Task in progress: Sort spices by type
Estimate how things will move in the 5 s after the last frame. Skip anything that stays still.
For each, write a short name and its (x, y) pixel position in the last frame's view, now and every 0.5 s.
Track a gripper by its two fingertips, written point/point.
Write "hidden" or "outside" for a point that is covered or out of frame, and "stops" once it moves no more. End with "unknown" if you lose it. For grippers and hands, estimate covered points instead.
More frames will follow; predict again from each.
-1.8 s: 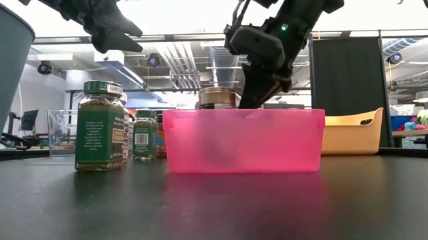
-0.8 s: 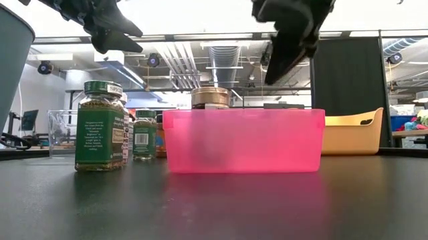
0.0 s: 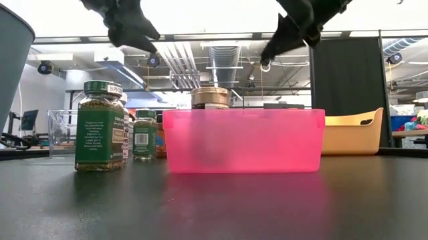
green-labelled herb jar: (144, 135) (144, 135) (144, 135) (144, 135) (144, 135) (144, 135) (144, 135) (143, 135) (133, 122) (88, 62) (43, 1)
left gripper: (156, 51)/(159, 37) (149, 68)/(154, 58) (141, 84)/(149, 79) (137, 99)/(148, 97) (137, 107)/(150, 107) (137, 113)/(151, 114) (135, 120)/(152, 123) (138, 118)/(151, 123) (138, 117)/(150, 121) outside outside

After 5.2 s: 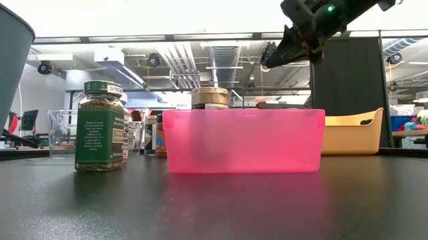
right gripper: (268, 68)/(261, 63) (265, 66)/(261, 62) (263, 65)/(261, 62) (265, 68)/(261, 63) (262, 72)/(258, 66) stops

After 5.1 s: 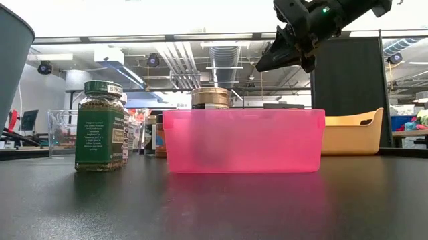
right gripper: (259, 72)/(255, 67) (259, 72)/(255, 67) (259, 72)/(255, 67) (259, 72)/(255, 67) (259, 72)/(255, 67) (259, 72)/(255, 67) (259, 71)/(255, 66) (259, 71)/(255, 66) (259, 71)/(255, 66) (258, 69)/(255, 63) (255, 59)/(251, 54)

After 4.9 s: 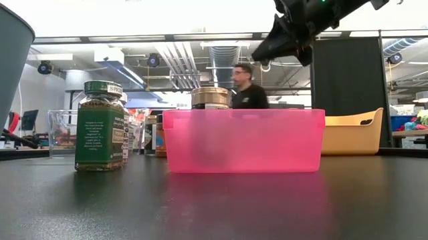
left gripper: outside outside (119, 15)/(121, 11) (128, 17)/(129, 14) (123, 5)/(125, 3) outside outside outside (110, 5)/(113, 2) stops
right gripper: (255, 61)/(251, 56) (253, 52)/(250, 47) (251, 51)/(247, 47) (235, 49)/(232, 46) (197, 67)/(194, 64) (171, 81)/(175, 83) (163, 89)/(174, 93) (156, 97)/(174, 102) (152, 105)/(173, 110) (151, 119)/(176, 122) (153, 121)/(171, 123)

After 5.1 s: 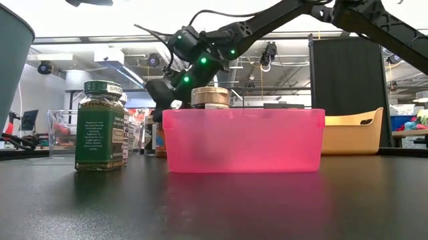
orange spice bottle with black cap: (164, 136) (169, 113) (174, 90) (239, 64) (317, 67) (320, 87) (322, 105) (324, 121) (326, 128) (327, 135) hidden
left gripper: (110, 5)/(113, 3) (110, 6)/(113, 3) (110, 7)/(112, 4) (110, 7)/(112, 5) (111, 8)/(113, 6) (112, 10)/(114, 7) (113, 12)/(115, 9) (115, 16)/(116, 13) stops
right gripper: (154, 121)/(169, 123) (160, 97)/(176, 99) (167, 73)/(183, 75) (233, 49)/(248, 49) (308, 53)/(325, 53) (310, 73)/(326, 72) (312, 92)/(327, 90) (316, 107)/(331, 105) (317, 114)/(332, 113) (318, 121)/(334, 120) (318, 124)/(333, 123)

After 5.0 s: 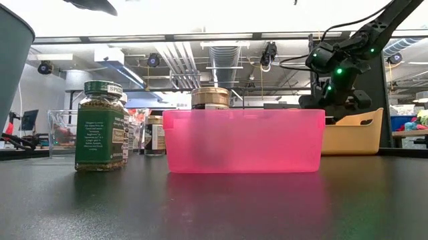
left gripper: (116, 15)/(117, 13) (116, 15)/(117, 13) (116, 15)/(117, 13) (117, 19)/(119, 16) (118, 22)/(120, 19) (119, 25)/(121, 22) (119, 28)/(122, 25) (113, 35)/(118, 32) (110, 41)/(114, 37) (112, 45)/(115, 24) (100, 67)/(112, 30)
right gripper: (318, 124)/(333, 123) (317, 123)/(334, 122) (310, 118)/(338, 119) (291, 86)/(311, 89) (287, 61)/(301, 64) (293, 39)/(302, 43) (300, 18)/(304, 22) (313, 10)/(317, 14) (315, 5)/(320, 10) (326, 23)/(331, 28) (313, 7)/(318, 13)

